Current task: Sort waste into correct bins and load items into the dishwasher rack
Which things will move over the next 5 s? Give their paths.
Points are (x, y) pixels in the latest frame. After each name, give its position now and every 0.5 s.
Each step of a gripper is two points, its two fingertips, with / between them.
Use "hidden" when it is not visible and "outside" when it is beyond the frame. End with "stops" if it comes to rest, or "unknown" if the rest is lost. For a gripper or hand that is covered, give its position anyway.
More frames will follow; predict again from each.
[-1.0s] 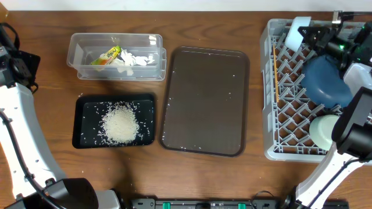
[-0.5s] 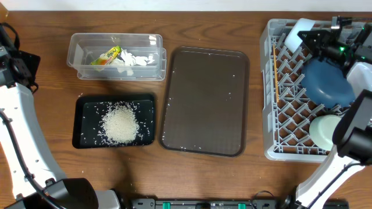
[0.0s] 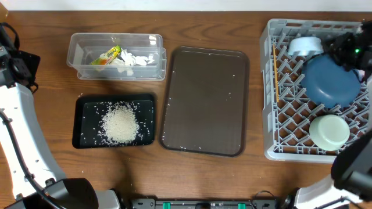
robot's right gripper: (324, 40)/(327, 44) (305, 38)/(310, 42) (253, 51)/(257, 51) (224, 84)/(254, 82) (233, 99)/(264, 99) (250, 79)/(283, 82) (266, 87)/(297, 89) (270, 112)/(298, 113) (275, 118)/(305, 119) stops

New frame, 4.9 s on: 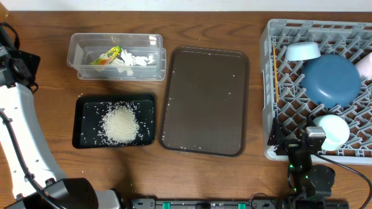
robot's left gripper: (11, 96)/(23, 65) (11, 96)/(23, 65) (28, 109)/(42, 80) (73, 99)/(89, 75) (89, 118)/(108, 101) (90, 126)/(110, 112) (95, 125)/(119, 116) (104, 120)/(133, 119) stops

